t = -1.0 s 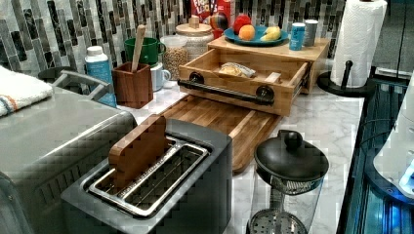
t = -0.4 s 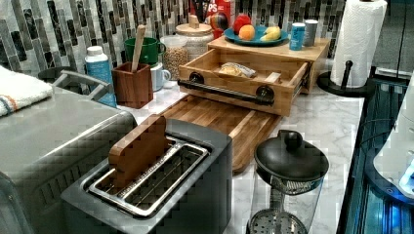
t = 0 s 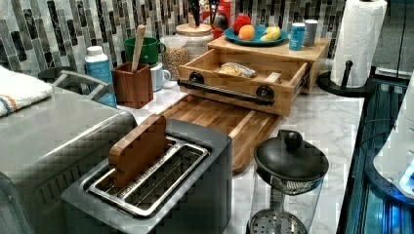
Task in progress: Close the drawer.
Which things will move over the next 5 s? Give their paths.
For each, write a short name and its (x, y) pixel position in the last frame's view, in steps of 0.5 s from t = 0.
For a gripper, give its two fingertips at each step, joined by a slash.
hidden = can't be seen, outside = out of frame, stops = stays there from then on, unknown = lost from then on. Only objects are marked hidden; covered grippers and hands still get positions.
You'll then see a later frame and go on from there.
wooden drawer with black handle: (244, 80) (244, 80) (244, 80) (244, 80) (244, 80) (244, 80) (246, 78) (249, 75) (257, 69) (264, 62) (266, 61)
black robot gripper: (196, 27)/(213, 24) (190, 40)/(215, 34) (184, 59)/(196, 55) (185, 79)/(188, 76) (193, 98)/(195, 96) (205, 104)/(207, 102) (213, 103)/(215, 101) (220, 99)/(223, 97) (228, 91)/(230, 89) (235, 82)/(238, 80) (237, 79)/(240, 77)

